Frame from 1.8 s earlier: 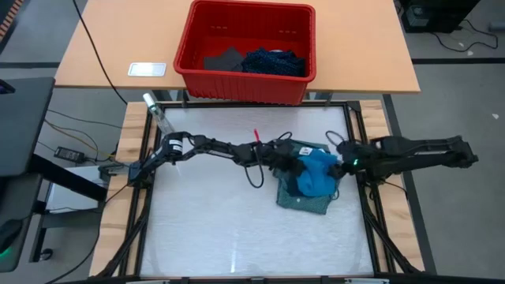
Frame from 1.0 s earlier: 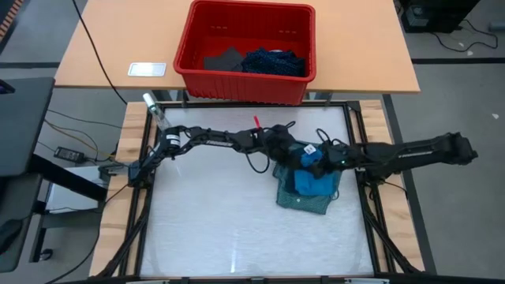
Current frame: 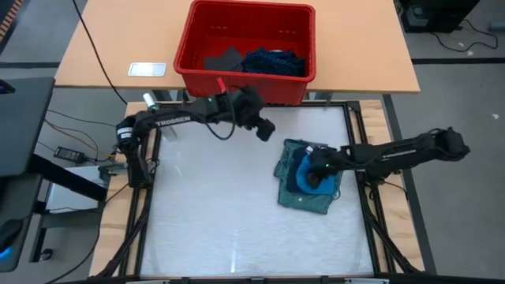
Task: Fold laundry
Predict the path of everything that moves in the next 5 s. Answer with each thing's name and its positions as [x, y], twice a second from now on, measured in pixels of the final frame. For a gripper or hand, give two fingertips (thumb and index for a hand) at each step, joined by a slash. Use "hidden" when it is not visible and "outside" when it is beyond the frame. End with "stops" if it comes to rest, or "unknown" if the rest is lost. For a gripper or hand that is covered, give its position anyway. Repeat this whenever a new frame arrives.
navy polka-dot shirt: [273, 63] [273, 63] [273, 63] [273, 63] [273, 63] [273, 62] [264, 59] [254, 65] [245, 94] [242, 163] [238, 201]
folded bright blue garment: [316, 170] [320, 166] [324, 161] [327, 157] stops
folded green garment: [307, 177] [311, 172] [315, 166] [320, 161] stops
folded dark navy garment: [308, 170] [311, 165] [315, 160] [318, 155] stops
human hand: outside outside outside [242, 226]/[230, 211] [238, 222]/[228, 210] [234, 219]/[226, 209] outside outside outside outside outside
robot's left gripper: [265, 122]/[275, 129] [251, 92]/[261, 99] [238, 44]/[246, 49] [252, 41]/[258, 47] [249, 53]/[255, 61] [253, 62]/[253, 62] [245, 30]/[245, 30] [232, 50]/[232, 50] [232, 133]/[232, 133] [225, 220]/[225, 220] [212, 240]/[213, 241]
robot's right gripper: [304, 178]/[307, 174] [313, 160]/[317, 158] [309, 127]/[314, 127] [300, 120]/[306, 120] [296, 114]/[302, 114] [298, 109]/[304, 110] [299, 107]/[304, 107] [293, 117]/[297, 115] [288, 136]/[288, 136] [286, 149]/[286, 148] [282, 168]/[282, 168]

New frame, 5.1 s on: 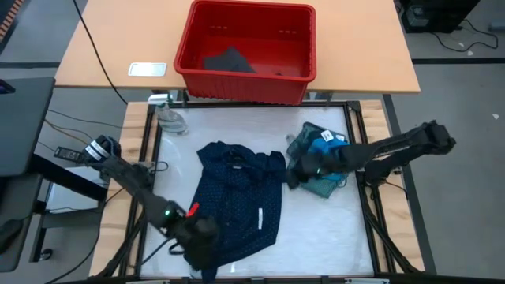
navy polka-dot shirt: [238, 207] [238, 207] [239, 208] [249, 213] [249, 213] [249, 213] [249, 213] [249, 206] [251, 174] [252, 169] [263, 214]
robot's left gripper: [210, 247]/[210, 247] [211, 251]/[212, 255] [211, 205]/[215, 210] [202, 214]/[207, 217] [227, 184]/[231, 190] [225, 152]/[226, 159] [234, 159]/[233, 166] [231, 148]/[231, 148] [201, 112]/[201, 112] [192, 138]/[192, 138] [175, 183]/[175, 183]
robot's right gripper: [280, 178]/[280, 178] [279, 214]/[280, 214] [278, 212]/[279, 211] [308, 236]/[308, 235] [285, 194]/[287, 187] [282, 189]/[284, 179] [282, 188]/[284, 182] [290, 176]/[290, 176] [312, 122]/[312, 122] [319, 150]/[319, 149] [341, 146]/[341, 146]

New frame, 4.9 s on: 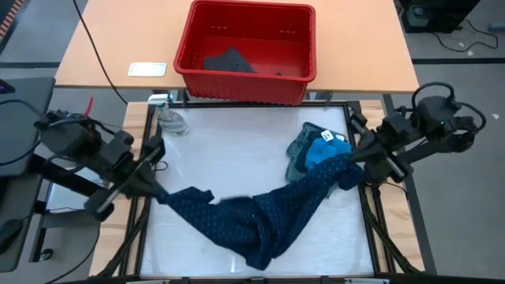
navy polka-dot shirt: [264, 217] [256, 200] [248, 184] [248, 184] [248, 184] [267, 207] [273, 213] [274, 214] [270, 210] [266, 208] [260, 212]
robot's left gripper: [169, 195]/[169, 195] [172, 120]/[172, 120] [192, 150]/[193, 150] [191, 146]/[192, 146] [188, 147]/[188, 147] [180, 183]/[180, 183] [197, 216]/[197, 216] [196, 177]/[197, 177] [176, 191]/[176, 191] [163, 209]/[163, 210] [161, 218]/[169, 222]
robot's right gripper: [347, 159]/[347, 159] [300, 114]/[300, 114] [277, 123]/[279, 120] [265, 176]/[267, 171] [250, 212]/[251, 210] [306, 244]/[307, 243] [314, 229]/[314, 229] [263, 182]/[263, 182] [233, 166]/[233, 166] [237, 155]/[237, 155] [237, 166]/[237, 166]

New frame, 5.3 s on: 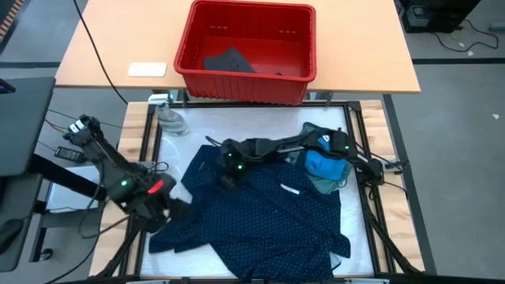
navy polka-dot shirt: [255, 215] [255, 215] [255, 215] [247, 210] [243, 207] [242, 205] [257, 187] [261, 183] [261, 187] [262, 205] [262, 206]
folded bright blue garment: [327, 157] [327, 157] [327, 157] [330, 132] [330, 125] stops
folded green garment: [320, 161] [320, 161] [320, 161] [321, 139] [321, 131] stops
folded dark navy garment: [318, 155] [318, 155] [318, 155] [322, 131] [322, 124] stops
robot's left gripper: [174, 201]/[185, 207] [222, 171]/[229, 178] [228, 169]/[233, 176] [212, 167]/[217, 173] [203, 167]/[209, 173] [211, 167]/[216, 174] [210, 149]/[216, 154] [211, 151]/[216, 157] [206, 203]/[208, 211] [194, 235]/[195, 245] [194, 247]/[188, 263]
robot's right gripper: [221, 186]/[222, 186] [267, 170]/[267, 170] [310, 177]/[310, 177] [322, 168]/[322, 168] [316, 156]/[316, 156] [308, 185]/[308, 185] [329, 150]/[329, 150] [320, 188]/[320, 188] [322, 226]/[322, 226] [333, 246]/[333, 246] [337, 277]/[336, 266]

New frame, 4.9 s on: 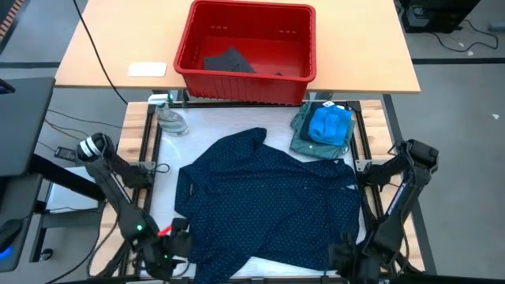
navy polka-dot shirt: [262, 205] [263, 211] [263, 217] [263, 208] [260, 207] [260, 207] [261, 211] [262, 215] [262, 218] [262, 218] [260, 212]
robot's left gripper: [191, 246]/[186, 260] [202, 244]/[195, 261] [199, 267]/[198, 268] [202, 222]/[202, 222] [202, 190]/[205, 196] [207, 221]/[209, 229] [191, 230]/[193, 236] [206, 211]/[208, 218] [243, 157]/[248, 166] [241, 153]/[244, 158] [222, 138]/[222, 138]
robot's right gripper: [337, 274]/[336, 266] [332, 271]/[333, 260] [342, 279]/[342, 279] [349, 225]/[349, 225] [347, 210]/[353, 205] [336, 234]/[340, 230] [345, 247]/[347, 244] [341, 225]/[342, 223] [305, 192]/[308, 188] [301, 181]/[304, 178] [321, 196]/[324, 193]

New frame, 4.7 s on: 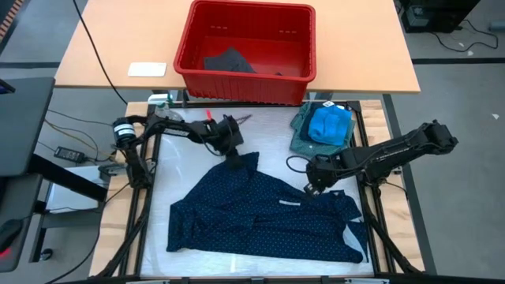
navy polka-dot shirt: [262, 218] [258, 208] [256, 204] [256, 204] [256, 196] [256, 188] [256, 188] [257, 192] [261, 208] [259, 206] [256, 204]
robot's left gripper: [240, 157]/[240, 157] [215, 133]/[215, 133] [213, 132]/[213, 132] [212, 132]/[212, 132] [209, 130]/[209, 130] [209, 130]/[209, 130] [207, 131]/[207, 131] [208, 136]/[208, 136] [197, 159]/[197, 159] [196, 147]/[196, 147] [192, 151]/[192, 151]
robot's right gripper: [312, 188]/[316, 184] [325, 193]/[328, 190] [325, 203]/[327, 200] [327, 175]/[327, 175] [327, 184]/[327, 184] [329, 158]/[329, 158] [323, 177]/[324, 177] [319, 209]/[319, 208] [329, 222]/[330, 220] [332, 175]/[341, 171] [321, 169]/[331, 167]

